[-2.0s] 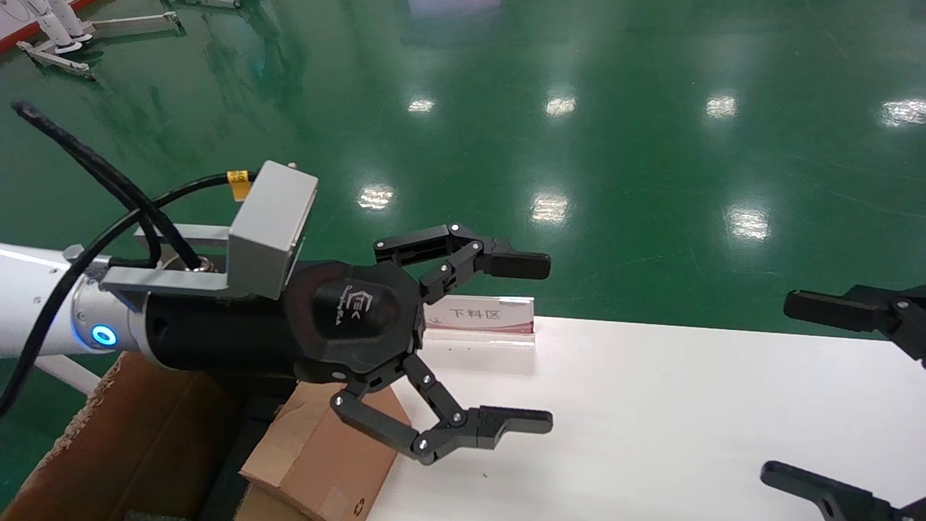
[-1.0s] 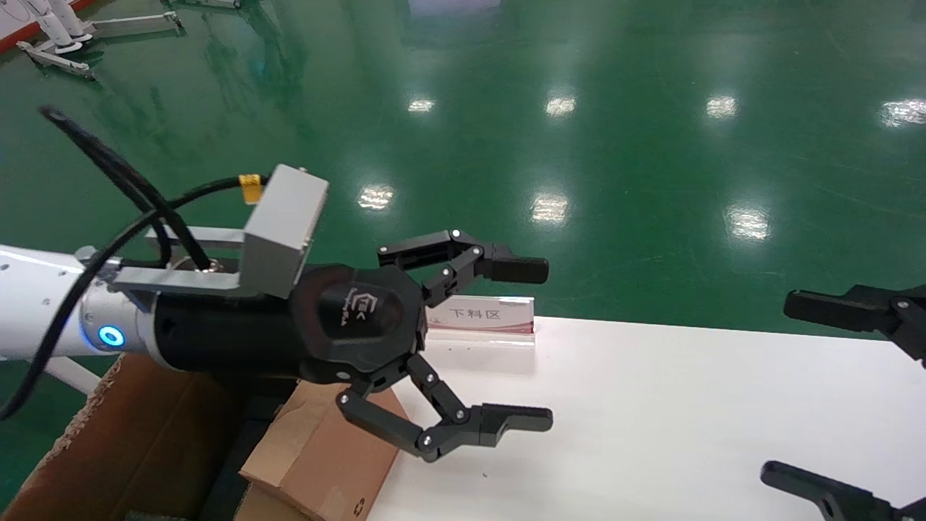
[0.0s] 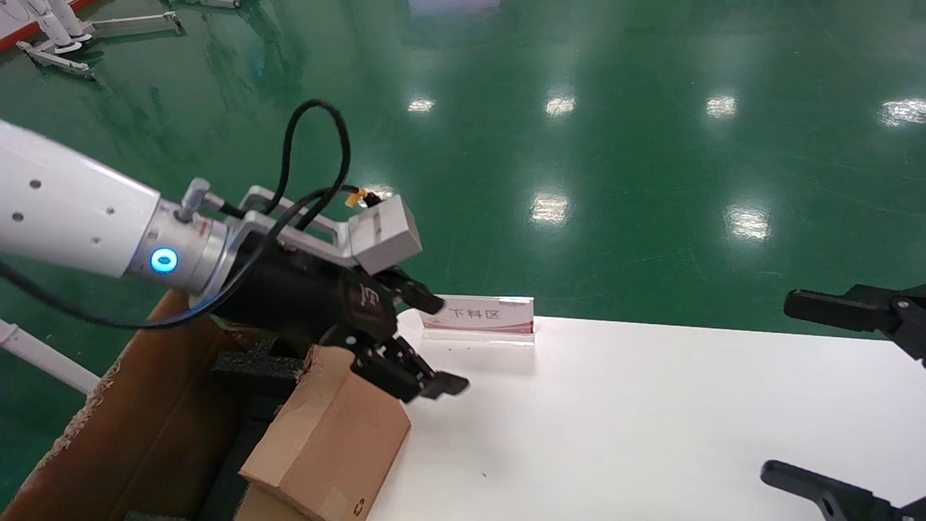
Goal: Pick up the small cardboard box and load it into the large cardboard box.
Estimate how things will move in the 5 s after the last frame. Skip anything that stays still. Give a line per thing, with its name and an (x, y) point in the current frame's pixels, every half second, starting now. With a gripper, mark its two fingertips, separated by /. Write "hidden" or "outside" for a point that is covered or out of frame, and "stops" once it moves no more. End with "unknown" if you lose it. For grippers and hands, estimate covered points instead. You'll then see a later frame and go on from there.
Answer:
small cardboard box: (327, 433) (327, 433) (327, 433) (327, 433) (327, 433) (327, 433) (327, 433) (327, 433) (329, 432) (332, 431) (376, 326)
robot's left gripper: (460, 390)/(449, 323) (426, 373)/(400, 321) (403, 372)/(369, 326) (380, 370)/(342, 327) (363, 398)/(323, 356) (357, 420)/(317, 378) (356, 426)/(315, 385) (355, 427)/(315, 386) (352, 425)/(320, 392) (356, 407)/(334, 385) (389, 310)/(374, 299)
robot's right gripper: (772, 474)/(788, 300) (772, 474)/(788, 300) (772, 474)/(788, 300) (772, 474)/(788, 300) (772, 474)/(788, 300) (772, 474)/(788, 300) (772, 474)/(788, 300) (768, 467)/(784, 303) (752, 438)/(766, 318) (740, 399)/(747, 344) (739, 374)/(741, 365)

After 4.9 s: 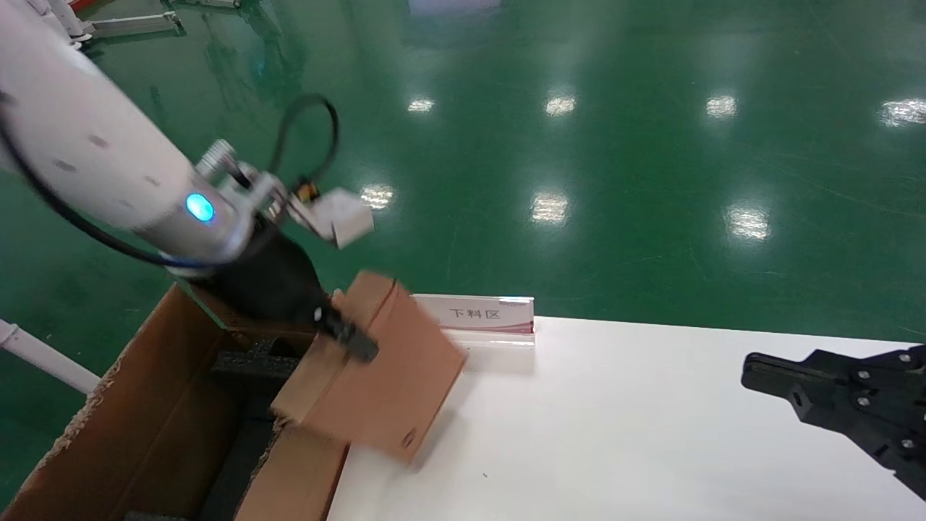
small cardboard box: (372, 369) (388, 205) (317, 142) (265, 153) (149, 246) (114, 323) (111, 382) (117, 418) (130, 426) (123, 414) (113, 397)
robot's left gripper: (381, 345)/(365, 332) (360, 200)/(345, 192) (295, 139)/(280, 127) (247, 167)/(232, 152) (166, 241)/(150, 227) (97, 332)/(77, 321) (114, 357)/(95, 350) (135, 385)/(116, 378) (149, 396)/(133, 389) (142, 383)/(125, 377) (133, 365)/(115, 359)
robot's right gripper: (739, 378)/(741, 361) (739, 373)/(741, 365) (739, 378)/(742, 361) (742, 408)/(751, 337) (757, 449)/(772, 312) (771, 472)/(787, 301) stops

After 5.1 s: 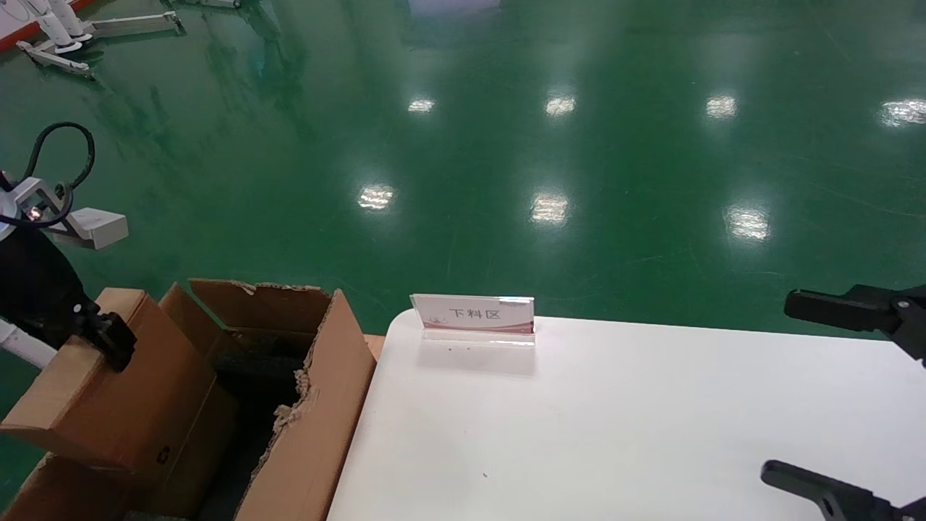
small cardboard box: (113, 392) (116, 390) (115, 399) (111, 411) (115, 419) (127, 424) (135, 429) (131, 432) (130, 436) (192, 465) (207, 473)
robot's left gripper: (133, 362)/(115, 356) (131, 363)/(114, 357) (129, 373)/(112, 367) (129, 389)/(112, 382) (131, 400)/(114, 393) (144, 402)/(127, 395) (151, 405)/(134, 399) (146, 412)/(129, 406) (145, 413)/(129, 408) (151, 414)/(123, 405) (192, 395)/(152, 378)

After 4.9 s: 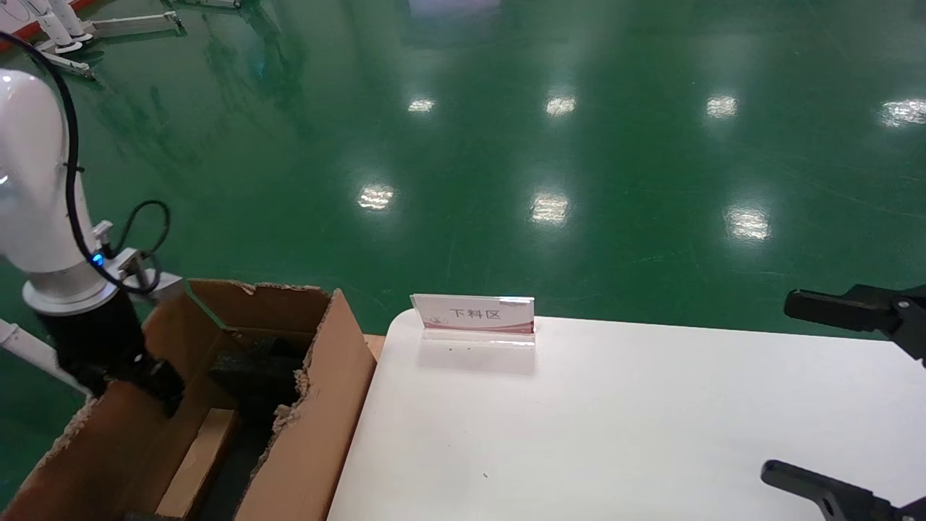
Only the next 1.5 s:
robot's left gripper: (181, 402)/(141, 387) (243, 367)/(207, 342) (290, 364)/(270, 328) (311, 368)/(295, 328)

